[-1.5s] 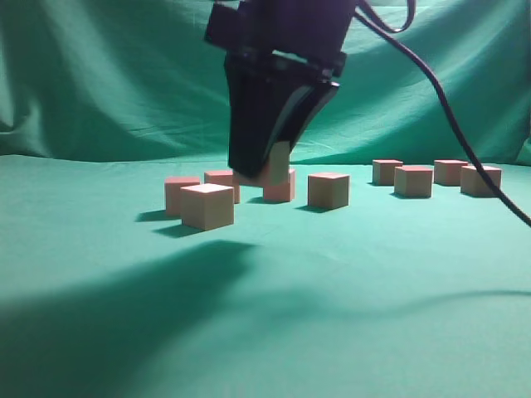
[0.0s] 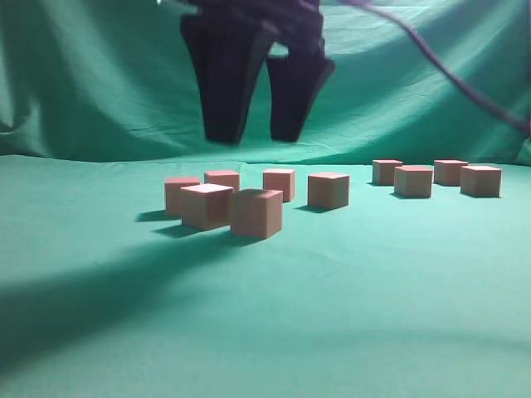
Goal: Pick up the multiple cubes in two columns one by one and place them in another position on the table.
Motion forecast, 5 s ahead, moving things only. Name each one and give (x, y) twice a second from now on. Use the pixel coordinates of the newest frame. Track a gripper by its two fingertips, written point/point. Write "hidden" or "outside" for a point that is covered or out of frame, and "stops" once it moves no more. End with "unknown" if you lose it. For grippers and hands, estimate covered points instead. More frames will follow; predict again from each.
pink cube: (413, 181) (413, 181) (413, 181) (413, 181) (405, 168) (385, 136) (365, 104) (347, 114) (332, 190) (325, 201) (318, 213)
black two-finger gripper: (222, 141)/(285, 139) (313, 114)/(377, 116) (404, 87)/(469, 92) (395, 141)/(446, 142) (381, 160)/(424, 159) (360, 127)/(402, 125) (339, 94)/(381, 92) (318, 105)/(361, 102) (300, 181)/(344, 178) (294, 192)/(339, 189) (288, 203)/(333, 199)

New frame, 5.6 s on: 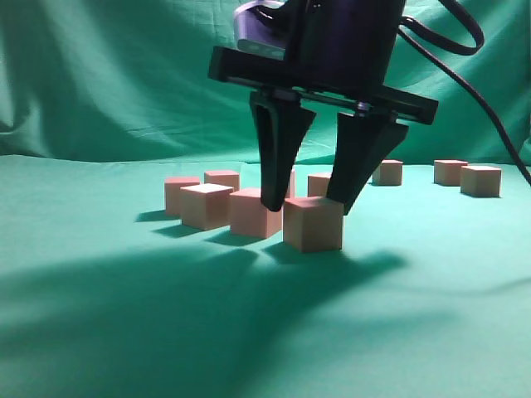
pink cube: (480, 181) (480, 181) (480, 181) (480, 181) (480, 181) (480, 180) (480, 179) hidden hidden (314, 95) (305, 151)
black two-finger gripper: (271, 209)/(337, 212) (277, 122)/(340, 125) (378, 51)/(426, 34) (483, 107)/(528, 107) (466, 175)/(513, 170) (466, 181)/(503, 178) (465, 185)/(497, 182) outside outside (312, 99)/(340, 101) (299, 159)/(327, 156)

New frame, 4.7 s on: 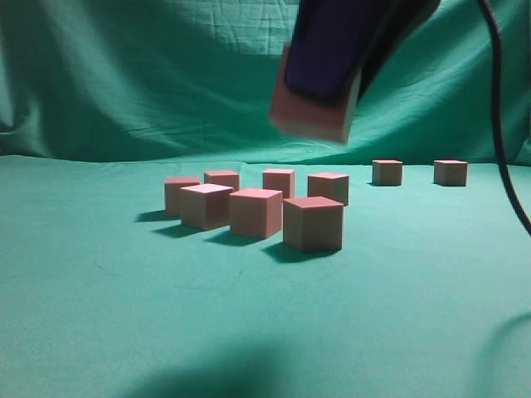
pink cube: (314, 95) (299, 179) (307, 182) (313, 204) (313, 238) (319, 240) stops
black two-finger gripper: (312, 99)/(340, 101) (291, 189)/(321, 184) (290, 188)/(331, 187) (294, 211)/(336, 209) (294, 245)/(337, 240) (300, 248)/(343, 243) (287, 256)/(374, 249) (316, 152)/(378, 149) (345, 50)/(394, 37) (388, 69)/(450, 65) (360, 145)/(414, 142)

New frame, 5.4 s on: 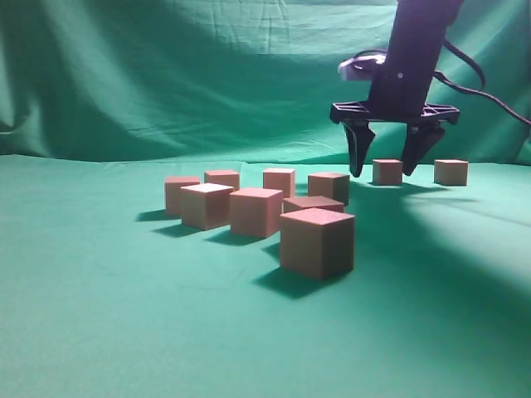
pink cube: (387, 172) (383, 161) (378, 49) (347, 18) (276, 48) (240, 115) (218, 186) (211, 250) stops
black two-finger gripper: (356, 176)/(407, 174) (367, 171)/(395, 169) (362, 56)/(392, 57) (329, 27)/(364, 28) (258, 63)/(296, 62) (223, 137)/(259, 129) (203, 214)/(235, 200) (203, 281)/(229, 259) (180, 297)/(234, 254) (124, 73)/(192, 82) (322, 53)/(363, 32)

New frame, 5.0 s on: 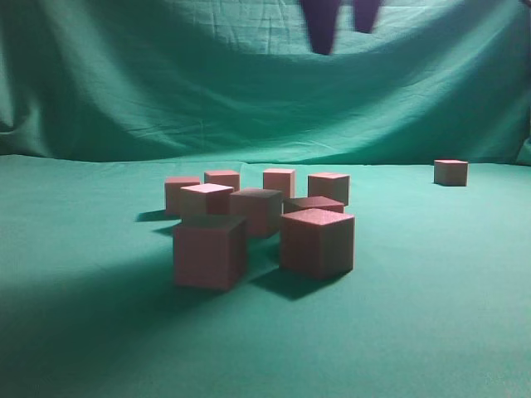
pink cube: (451, 172) (451, 172) (451, 172) (451, 160) (451, 152) hidden hidden (121, 85) (123, 207) (129, 228) (133, 241)
black two-finger gripper: (322, 53)/(363, 32) (368, 103)/(416, 92) (415, 154)/(469, 153) (432, 159)/(472, 158) (436, 154)/(465, 152) outside outside (76, 90)/(162, 90) (86, 220)/(153, 204) (93, 243)/(157, 223) outside

